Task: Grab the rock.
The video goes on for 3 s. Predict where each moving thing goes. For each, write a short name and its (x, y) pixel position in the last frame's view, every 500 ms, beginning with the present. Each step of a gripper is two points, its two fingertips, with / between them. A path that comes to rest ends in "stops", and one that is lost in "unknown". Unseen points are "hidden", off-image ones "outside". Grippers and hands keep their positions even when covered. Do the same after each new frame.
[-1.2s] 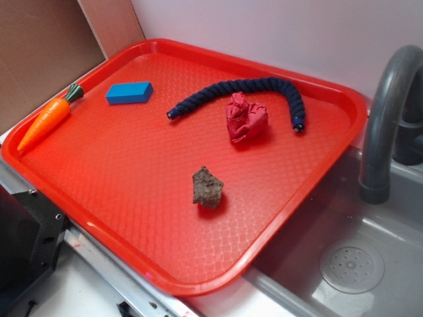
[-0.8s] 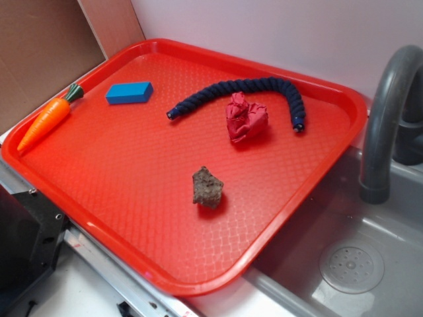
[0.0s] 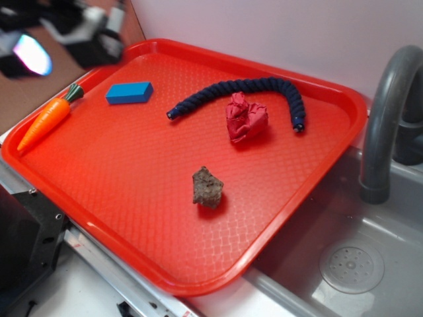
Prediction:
brown rock: (208, 188) (208, 188) (208, 188) (208, 188) (206, 189) (152, 121) (46, 33)
robot's right gripper: (56, 77)/(115, 68) (160, 140)/(222, 137) (187, 188)/(246, 193) (188, 195)/(244, 201) (189, 195)/(231, 200) (152, 123)/(194, 132) (57, 29)/(91, 36)

